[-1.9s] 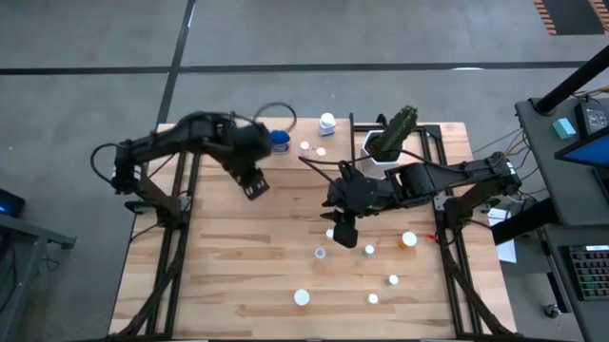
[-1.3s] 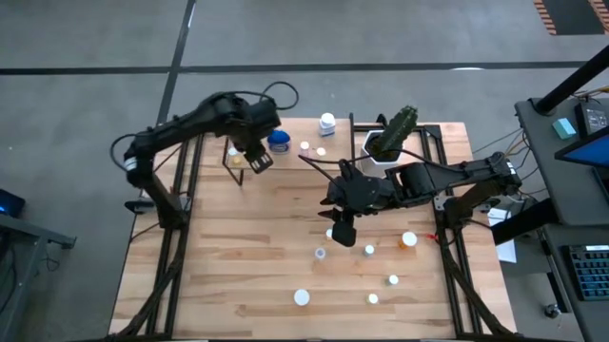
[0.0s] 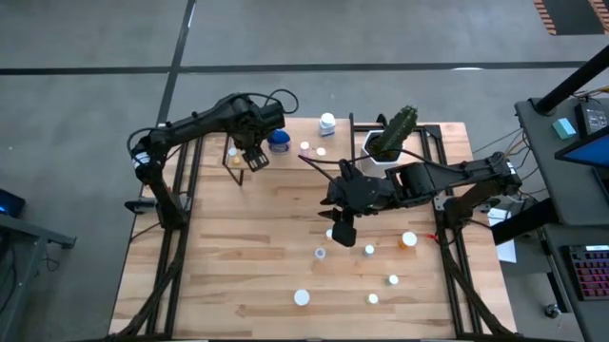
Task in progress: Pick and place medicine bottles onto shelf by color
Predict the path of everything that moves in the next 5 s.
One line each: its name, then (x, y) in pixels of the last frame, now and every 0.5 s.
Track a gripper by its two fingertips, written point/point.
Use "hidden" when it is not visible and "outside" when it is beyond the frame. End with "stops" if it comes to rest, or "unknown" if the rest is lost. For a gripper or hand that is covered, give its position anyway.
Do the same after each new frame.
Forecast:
small yellow bottle with white cap: (330, 235) (330, 235) (330, 235) (330, 235) (330, 235) (330, 235) (327, 232) (325, 175) (319, 142) (315, 141) (312, 143)
robot's left gripper: (244, 146)/(249, 154) (242, 144)/(248, 153) (266, 174)/(269, 183) (278, 203)/(278, 215) (280, 202)/(280, 215) (281, 202)/(281, 214) (280, 204)/(280, 216) (272, 223)/(270, 238) (287, 244)/(285, 260) stops
robot's right gripper: (319, 213)/(320, 205) (319, 214)/(321, 206) (330, 232)/(333, 219) (331, 241)/(332, 227) (329, 237)/(331, 224) (326, 239)/(328, 228) (323, 236)/(325, 231) (317, 176)/(321, 170) (312, 138)/(316, 133) (307, 143)/(312, 138) (305, 145)/(309, 140)

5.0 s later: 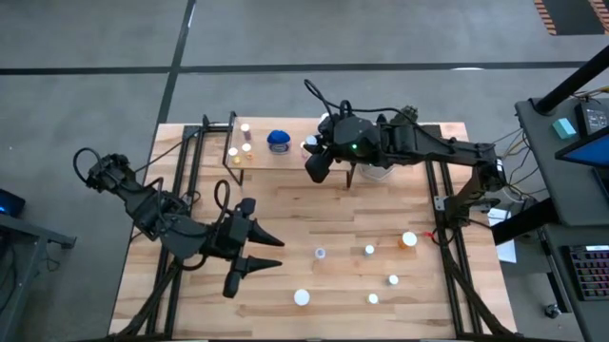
small yellow bottle with white cap: (312, 143) (310, 145) (310, 145) (299, 155) (292, 159) (282, 161) (278, 161) (278, 159) hidden hidden hidden
robot's left gripper: (284, 245)/(282, 261) (284, 245)/(282, 261) (284, 245)/(282, 261) (277, 236)/(275, 252) (268, 225)/(267, 241) (267, 223)/(266, 239) (260, 214)/(259, 230) (260, 211)/(259, 227) stops
robot's right gripper: (305, 145)/(309, 140) (303, 147)/(308, 141) (303, 147)/(308, 141) (292, 156)/(297, 151) (288, 159)/(292, 153) (284, 158)/(288, 153) (272, 163)/(276, 159) (271, 160)/(275, 155) (277, 156)/(281, 151) (278, 157)/(282, 152) (269, 163)/(272, 158)

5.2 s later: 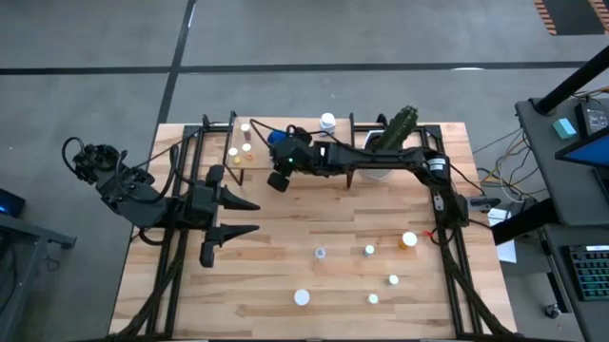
robot's right gripper: (273, 157)/(276, 151) (274, 156)/(278, 150) (274, 155)/(279, 147) (283, 167)/(287, 158) (334, 251)/(335, 238) (318, 272)/(316, 253) (314, 263)/(315, 246) (318, 260)/(319, 246) (318, 257)/(319, 249) (310, 219)/(313, 211) (328, 137)/(335, 132)

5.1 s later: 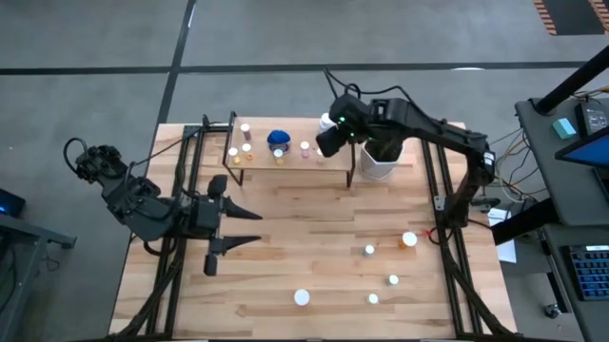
robot's left gripper: (262, 219)/(262, 236) (263, 219)/(262, 236) (263, 219)/(262, 236) (262, 219)/(262, 235) (262, 219)/(262, 235) (267, 245)/(266, 259) (274, 274)/(273, 285) (295, 264)/(297, 274) (302, 273)/(305, 283) (263, 303)/(269, 312) (288, 300)/(292, 312)
robot's right gripper: (330, 134)/(337, 130) (333, 139)/(339, 134) (333, 141)/(340, 136) (331, 138)/(337, 134) (329, 139)/(339, 132) (315, 177)/(323, 166) (295, 210)/(299, 193) (288, 216)/(289, 199) (306, 219)/(306, 202) (320, 220)/(320, 204) (321, 223)/(321, 207)

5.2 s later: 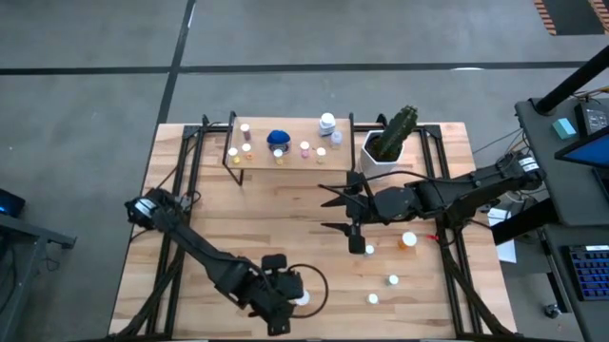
large amber bottle with white cap: (302, 297) (302, 297) (302, 297) (302, 297) (303, 297) (305, 296) (303, 284) (292, 228) (276, 137) (264, 117) (262, 116)
robot's left gripper: (294, 290)/(295, 303) (296, 283)/(296, 305) (299, 282)/(297, 305) (304, 283)/(303, 305) (306, 284)/(305, 304) (309, 285)/(308, 304) (309, 288)/(309, 301) (296, 233)/(298, 247) (266, 114)/(275, 123) (260, 104)/(268, 111) (259, 111)/(267, 118)
robot's right gripper: (321, 223)/(321, 207) (321, 223)/(321, 207) (321, 223)/(321, 208) (321, 223)/(321, 207) (322, 223)/(322, 207) (323, 223)/(323, 208) (323, 223)/(324, 207) (342, 208)/(343, 192) (337, 191)/(342, 177) (331, 178)/(338, 166) (331, 174)/(339, 163)

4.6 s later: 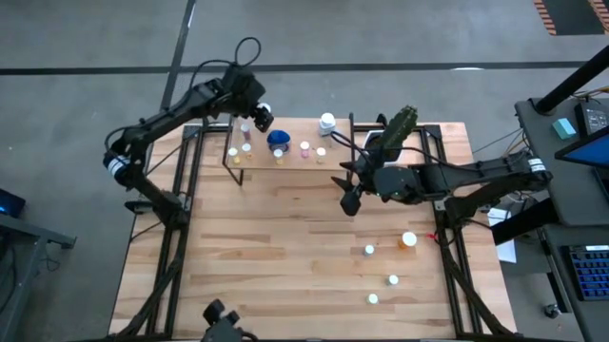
robot's left gripper: (261, 107)/(268, 114) (259, 111)/(267, 118) (260, 116)/(268, 122) (259, 115)/(268, 123) (254, 112)/(265, 121) (259, 94)/(269, 103) (296, 159)/(294, 172) (309, 184)/(306, 199) (307, 183)/(304, 198) (308, 203)/(305, 219) (306, 212)/(302, 229)
robot's right gripper: (331, 176)/(338, 165) (331, 174)/(339, 163) (331, 174)/(339, 163) (331, 174)/(339, 163) (330, 180)/(336, 169) (333, 209)/(338, 200) (365, 236)/(374, 229) (368, 252)/(377, 244) (364, 249)/(372, 241) (362, 263)/(356, 251) (361, 258)/(359, 253)

